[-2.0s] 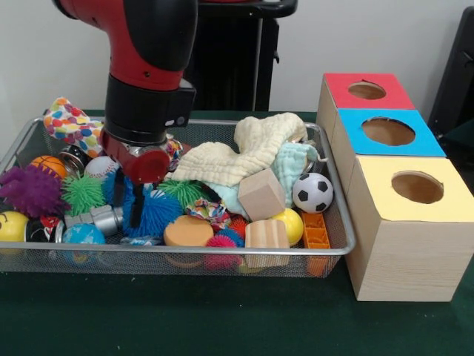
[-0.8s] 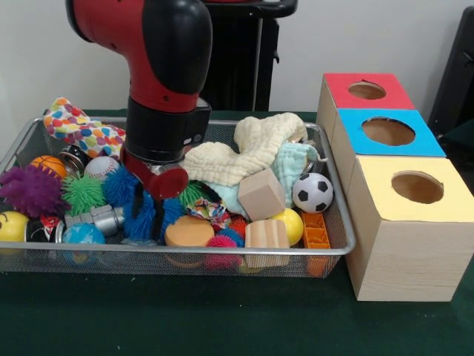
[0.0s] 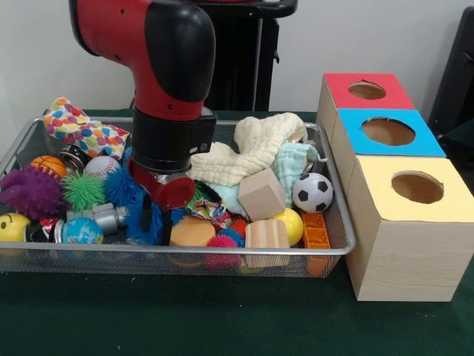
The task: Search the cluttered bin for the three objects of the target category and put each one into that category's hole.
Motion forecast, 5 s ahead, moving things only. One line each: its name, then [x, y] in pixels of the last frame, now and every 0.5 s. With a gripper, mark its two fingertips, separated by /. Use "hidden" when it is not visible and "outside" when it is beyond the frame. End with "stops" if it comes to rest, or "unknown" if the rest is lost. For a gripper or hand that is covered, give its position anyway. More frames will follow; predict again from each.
crushed clear plastic bottle: [138, 251] [138, 251] [135, 251] [135, 251] [128, 250] [106, 244] [90, 238] [87, 237] [88, 242] [98, 241] [108, 239]
globe ball: [83, 237] [83, 237] [80, 233] [81, 233] [76, 229] [73, 219] [76, 213] [77, 212] [75, 210] [69, 209] [59, 207]
crushed black and red can: [44, 235] [44, 235] [42, 232] [42, 233] [39, 226] [36, 218] [40, 225] stops
gripper: [159, 245]/[145, 230] [160, 250]/[146, 236] [161, 257]/[146, 242] [161, 257]/[144, 241] [156, 257]/[138, 240] [133, 253]/[116, 234] [119, 243]/[102, 224] [119, 241]/[102, 222] [115, 240]/[99, 221] [108, 233]/[92, 213] [97, 228]/[81, 208]

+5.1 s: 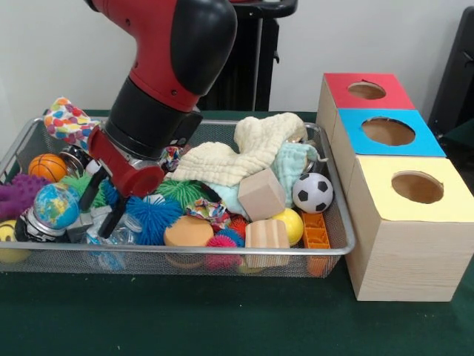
globe ball: [57, 206] [62, 212] [67, 212] [68, 214] [73, 222] [76, 233] [76, 233] [76, 233] [76, 234] stops
crushed black and red can: [40, 227] [41, 228] [42, 228] [43, 228] [45, 231] [46, 234] stops
gripper: [96, 228]/[81, 208] [99, 237]/[85, 218] [103, 238]/[91, 220] [105, 237]/[93, 219] [112, 236]/[99, 218] [132, 229]/[118, 212] [134, 229]/[120, 212] [129, 237]/[115, 220] [127, 237]/[113, 222] [128, 237]/[114, 223] [129, 240]/[116, 227]

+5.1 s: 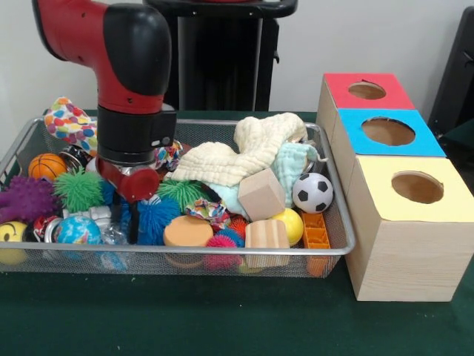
crushed clear plastic bottle: [116, 243] [116, 243] [117, 243] [119, 245] [119, 245] [130, 232] [148, 212] [170, 190] [207, 158] [226, 133] [226, 132]
large blue spiky ball: [150, 220] [150, 220] [151, 220] [153, 220] [154, 220] [157, 219] [158, 218] [156, 217] [159, 209] [176, 192] [177, 191]
globe ball: [78, 237] [80, 237] [81, 237] [79, 236] [78, 234] [89, 240] [96, 244] [96, 244] stops
gripper: [129, 239]/[116, 227] [131, 239]/[118, 228] [131, 238]/[120, 230] [135, 240]/[125, 232] [136, 239]/[125, 231] [153, 222]/[144, 217] [170, 201]/[164, 199] [195, 178]/[190, 175] [233, 144]/[227, 141] [248, 122]/[243, 120] [243, 121]/[238, 118]

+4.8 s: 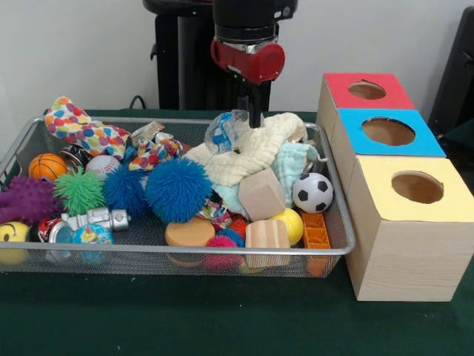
crushed clear plastic bottle: [226, 132] [226, 131] [245, 130] [269, 128] [287, 122] [309, 111] [336, 100] [374, 89] [399, 99] [396, 119] [385, 124]
large blue spiky ball: [178, 191] [177, 191] [184, 188] [194, 183] [202, 178] [219, 168] [238, 155] [294, 152] [323, 151] stops
gripper: [248, 121]/[243, 119] [243, 120]/[239, 118] [260, 118]/[256, 116] [287, 115]/[283, 113] [301, 107]/[297, 105] [326, 94]/[322, 92] [346, 85]/[341, 82] [383, 71]/[379, 68] [420, 78]/[416, 75] [407, 114]/[403, 111] [397, 109]/[392, 108]

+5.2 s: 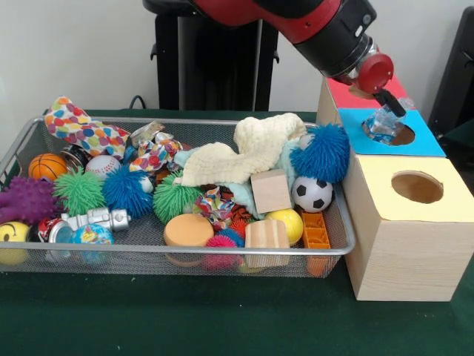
gripper: [397, 109]/[392, 107] [416, 80]/[396, 76] [413, 54]/[393, 50] [400, 74]/[381, 68] [395, 86]/[376, 80] [391, 87]/[372, 81] [381, 88]/[362, 82] [370, 97]/[351, 91] [351, 106]/[332, 98] [340, 110]/[322, 102] [348, 122]/[330, 113]

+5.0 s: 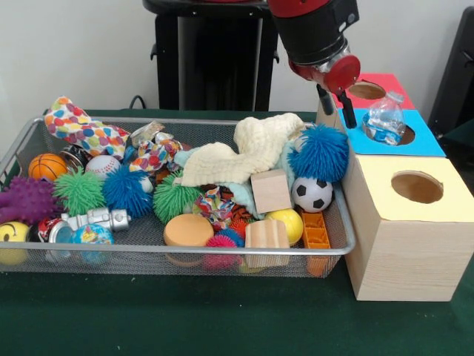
gripper: [347, 121]/[330, 112] [359, 134]/[342, 124] [361, 132]/[343, 123] [373, 122]/[355, 114] [388, 109]/[368, 101] [387, 111]/[367, 103] [369, 126]/[352, 117] [359, 120]/[359, 120] [359, 115]/[359, 115] [358, 117]/[358, 117] [361, 118]/[361, 118]

